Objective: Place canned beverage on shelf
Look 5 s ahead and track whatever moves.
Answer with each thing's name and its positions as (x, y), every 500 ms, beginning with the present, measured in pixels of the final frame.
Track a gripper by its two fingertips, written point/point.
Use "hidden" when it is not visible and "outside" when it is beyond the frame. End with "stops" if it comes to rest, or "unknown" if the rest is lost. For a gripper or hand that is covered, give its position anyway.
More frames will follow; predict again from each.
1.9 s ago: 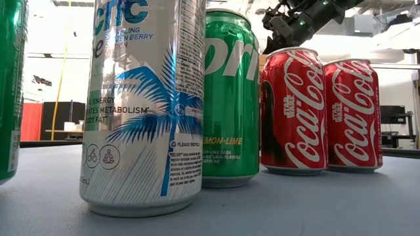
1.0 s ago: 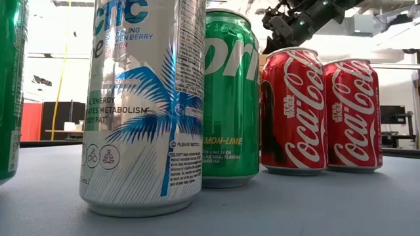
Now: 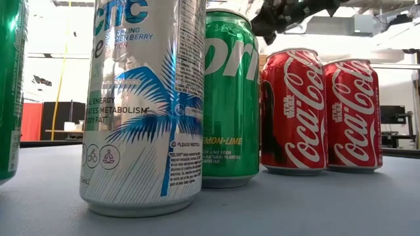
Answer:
robot's left gripper: outside (181, 6)/(184, 4) (182, 5)/(184, 3) (186, 1)/outside (197, 13)/(198, 8) (206, 16)/(207, 9) (217, 42)/(219, 36) (224, 62)/(234, 53) (228, 63)/(237, 56) (229, 60)/(236, 55) (230, 60)/(237, 54)
robot's right gripper: (241, 31)/(241, 31) (233, 51)/(233, 51) (236, 56)/(236, 56) (240, 62)/(240, 62) (244, 67)/(244, 67) (246, 69)/(246, 69) (250, 74)/(250, 74) stops

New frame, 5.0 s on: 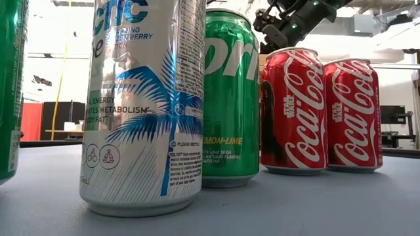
robot's left gripper: (230, 60)/(237, 54) (220, 53)/(227, 47) (193, 15)/(199, 9) outside outside outside outside (201, 22)/(204, 22) (203, 31)/(207, 31) (202, 32)/(205, 31) (203, 37)/(206, 36)
robot's right gripper: (250, 73)/(250, 73) (251, 73)/(251, 73) (262, 51)/(262, 51) (271, 38)/(271, 38) (278, 49)/(278, 49) (263, 39)/(263, 39) (254, 37)/(254, 37) (259, 47)/(259, 47) (259, 45)/(259, 45) (262, 49)/(262, 49) (262, 49)/(262, 49)

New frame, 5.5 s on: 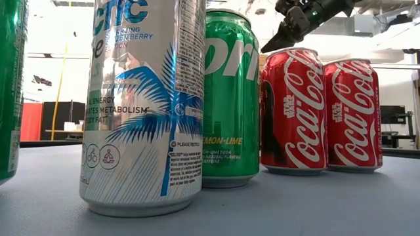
robot's left gripper: (202, 43)/(205, 42) (201, 45)/(204, 44) (198, 45)/(200, 43) (196, 41)/(197, 39) (196, 40)/(197, 39) (197, 40)/(198, 38) (195, 41)/(197, 39) (198, 29)/(201, 26) outside outside outside
robot's right gripper: (262, 50)/(262, 50) (262, 51)/(262, 51) (262, 52)/(262, 52) (262, 52)/(262, 52) (262, 52)/(262, 52) (261, 56)/(261, 56) (261, 56)/(261, 56) (261, 56)/(261, 56) (266, 42)/(266, 42) (266, 37)/(266, 37) (264, 31)/(264, 31)

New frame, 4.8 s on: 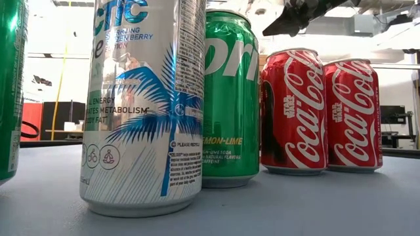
robot's right gripper: (264, 32)/(264, 32) (264, 29)/(264, 29) (264, 28)/(264, 28) (264, 28)/(264, 28) (263, 31)/(263, 31) (264, 34)/(264, 34) (264, 35)/(264, 35) (265, 36)/(265, 36) (271, 43)/(271, 43) (272, 45)/(272, 45) (274, 46)/(274, 46)

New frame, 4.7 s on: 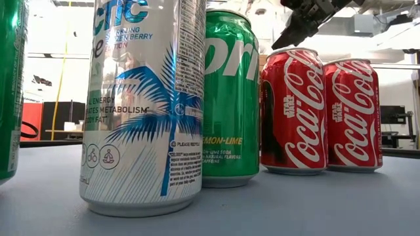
silver and blue energy drink can: (145, 85) (145, 85) (145, 85) (144, 85) (141, 73) (136, 55) hidden hidden hidden hidden hidden
robot's left gripper: outside outside outside outside outside outside outside outside outside (208, 5)/outside (212, 14)/(214, 4)

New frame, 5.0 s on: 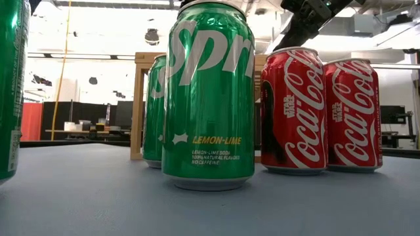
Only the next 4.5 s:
robot's left gripper: (212, 14)/(214, 4) (215, 20)/(218, 10) (215, 20)/(218, 11) (215, 21)/(218, 11) (215, 21)/(218, 13) (217, 19)/(218, 10) (219, 21)/(219, 13) (218, 23)/(219, 15) (216, 22)/(218, 18) (215, 19)/(219, 19)

